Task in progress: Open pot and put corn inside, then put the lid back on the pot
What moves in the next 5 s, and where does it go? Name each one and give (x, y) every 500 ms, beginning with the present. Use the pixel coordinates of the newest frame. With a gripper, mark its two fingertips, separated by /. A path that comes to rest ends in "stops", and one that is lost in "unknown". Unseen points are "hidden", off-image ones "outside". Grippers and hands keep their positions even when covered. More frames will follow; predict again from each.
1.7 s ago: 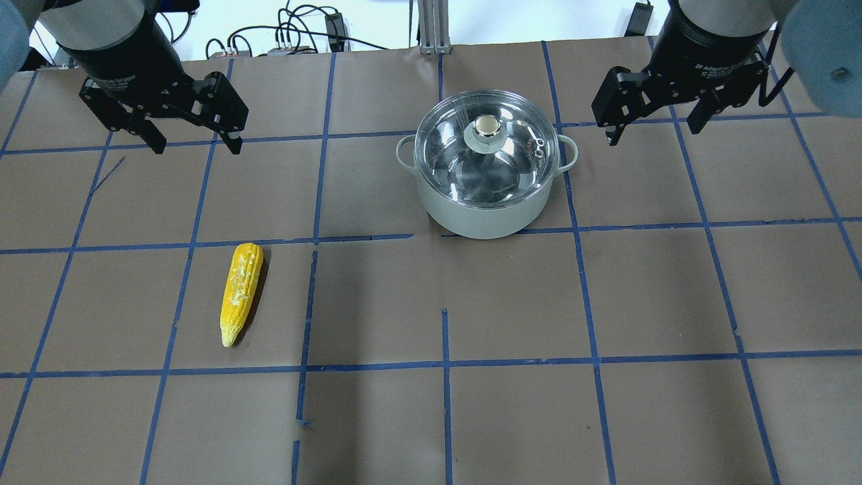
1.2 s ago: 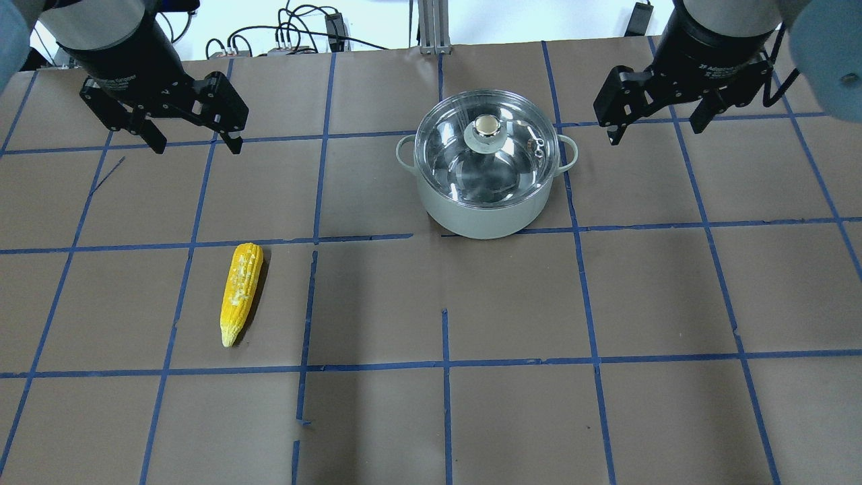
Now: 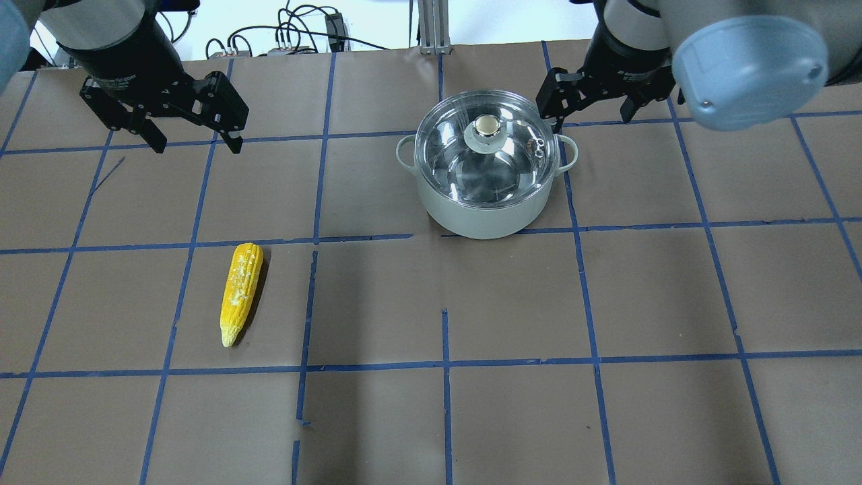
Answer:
glass pot lid: (486, 147) (486, 147) (486, 147) (486, 147) (486, 147) (486, 147) (514, 123) (564, 98) (642, 85) (698, 76) (698, 78)
robot's left gripper: (166, 147)/(236, 147) (165, 147)/(236, 147) (165, 147)/(236, 147) (166, 148)/(236, 148) (166, 148)/(236, 148) (165, 147)/(236, 147) (165, 147)/(236, 147) (168, 152)/(238, 152) (209, 194)/(270, 195) (207, 236)/(258, 243) (216, 262)/(261, 269)
robot's right gripper: (554, 130)/(619, 122) (480, 144)/(536, 136) (457, 129)/(508, 121) (456, 136)/(504, 127) (461, 139)/(504, 130) (470, 140)/(497, 134) (477, 126)/(505, 120) (561, 72)/(593, 65) (666, 56)/(703, 51) (684, 55)/(721, 52) (682, 59)/(719, 55)

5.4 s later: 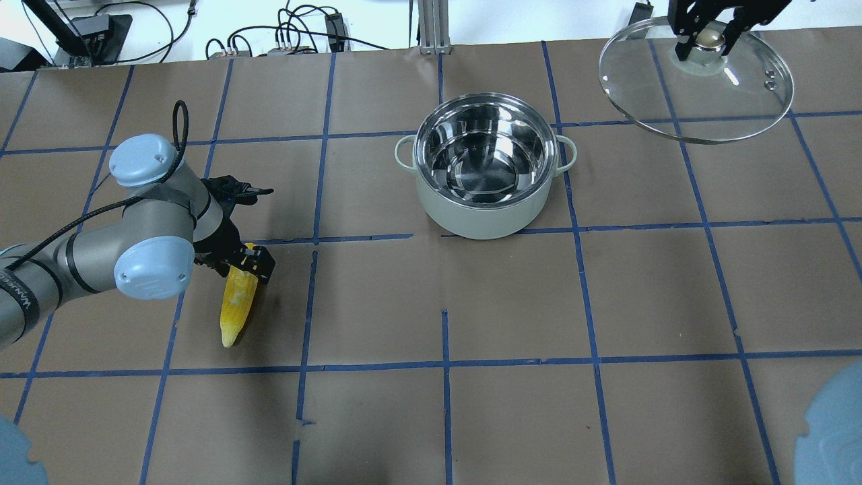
glass pot lid: (696, 79) (695, 78) (694, 78) (694, 78) (694, 78) (694, 77) (692, 76) (689, 76) (638, 86) (571, 100) (518, 119)
yellow corn cob: (240, 292) (238, 291) (244, 263) (296, 211) (376, 169) (438, 148) (470, 150) (494, 160) stops
robot's left gripper: (225, 270)/(265, 277) (231, 271)/(257, 276) (231, 251)/(244, 252) (287, 190)/(300, 189) (385, 137)/(399, 137) (442, 120)/(456, 121) (450, 118)/(465, 119) (424, 103)/(474, 105) (341, 85)/(395, 87) (218, 117)/(280, 122) (162, 160)/(233, 165)
robot's right gripper: (680, 59)/(717, 56) (679, 58)/(716, 55) (679, 59)/(716, 55) (679, 58)/(716, 54) (678, 57)/(715, 54) (678, 57)/(715, 54) (675, 55)/(712, 51) (674, 55)/(711, 52) (632, 60)/(669, 58) (541, 72)/(575, 70) (498, 108)/(530, 106)

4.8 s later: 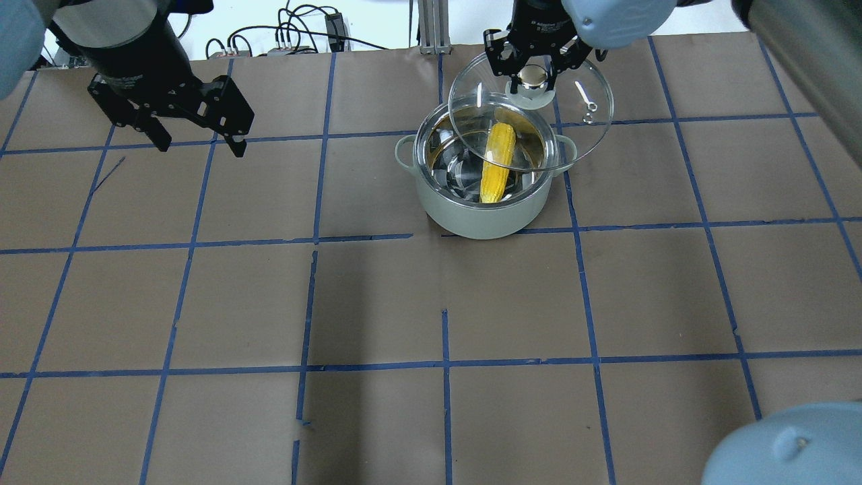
glass pot lid: (531, 108) (502, 133) (491, 148) stops
robot's left gripper: (172, 145)/(241, 150) (167, 170)/(237, 176) (161, 153)/(229, 152) (152, 150)/(224, 148) stops
robot's right gripper: (514, 91)/(546, 89) (488, 124)/(518, 122) (477, 137)/(506, 135) (471, 142)/(500, 140) (470, 143)/(499, 141) (469, 134)/(497, 132) (469, 135)/(498, 133) (468, 137)/(497, 134) (457, 129)/(510, 124) (491, 96)/(549, 91) (578, 82)/(645, 77)

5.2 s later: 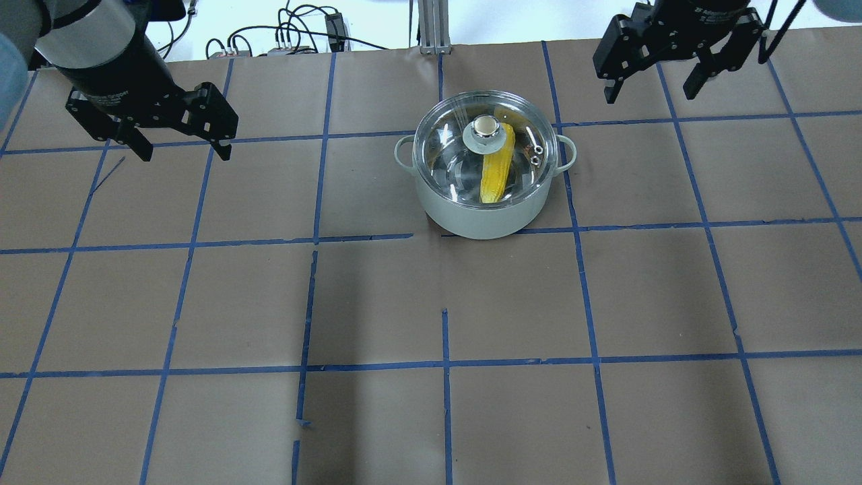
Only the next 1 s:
robot's right gripper: (608, 99)/(681, 97) (619, 114)/(693, 109) (618, 133)/(692, 126)

